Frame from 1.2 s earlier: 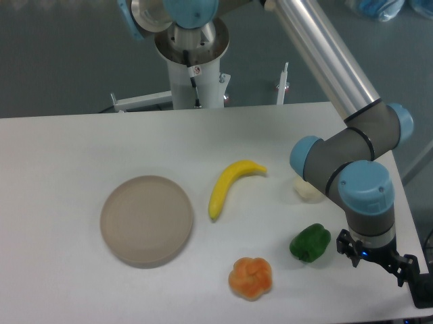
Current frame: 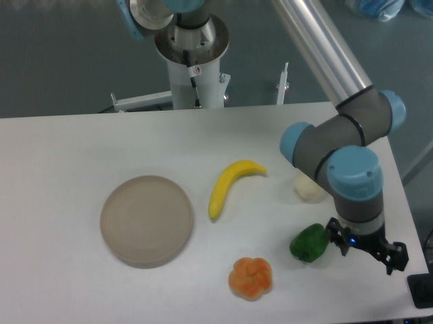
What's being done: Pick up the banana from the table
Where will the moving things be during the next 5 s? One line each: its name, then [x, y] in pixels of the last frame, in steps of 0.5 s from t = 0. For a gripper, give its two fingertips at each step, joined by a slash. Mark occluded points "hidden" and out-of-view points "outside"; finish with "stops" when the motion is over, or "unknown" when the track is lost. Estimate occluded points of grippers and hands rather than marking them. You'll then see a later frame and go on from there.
yellow banana: [231, 182] [231, 182] [231, 182] [231, 182] [231, 182] [231, 182] [231, 182] [232, 183] [235, 184] [279, 188] [301, 193]
gripper: [395, 275]/[351, 257] [361, 234]/[321, 217] [315, 200]/[278, 183] [272, 183]/[239, 166] [246, 184]/[217, 167] [237, 184]/[208, 167] [234, 188]/[206, 173] [225, 186]/[215, 181] [230, 189]/[222, 184] [276, 192]/[267, 188] [298, 200]/[290, 196]

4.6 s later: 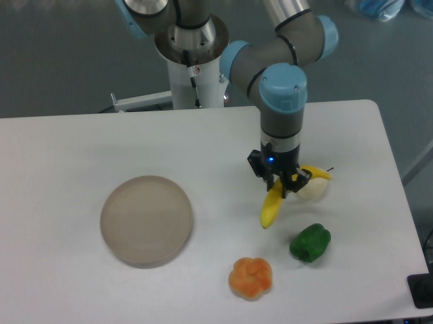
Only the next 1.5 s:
yellow banana: [287, 189] [305, 194] [313, 204] [319, 207]
gripper: [284, 194]/[275, 190] [300, 201]/[291, 197] [308, 210]/[299, 206] [313, 215]/[303, 211]

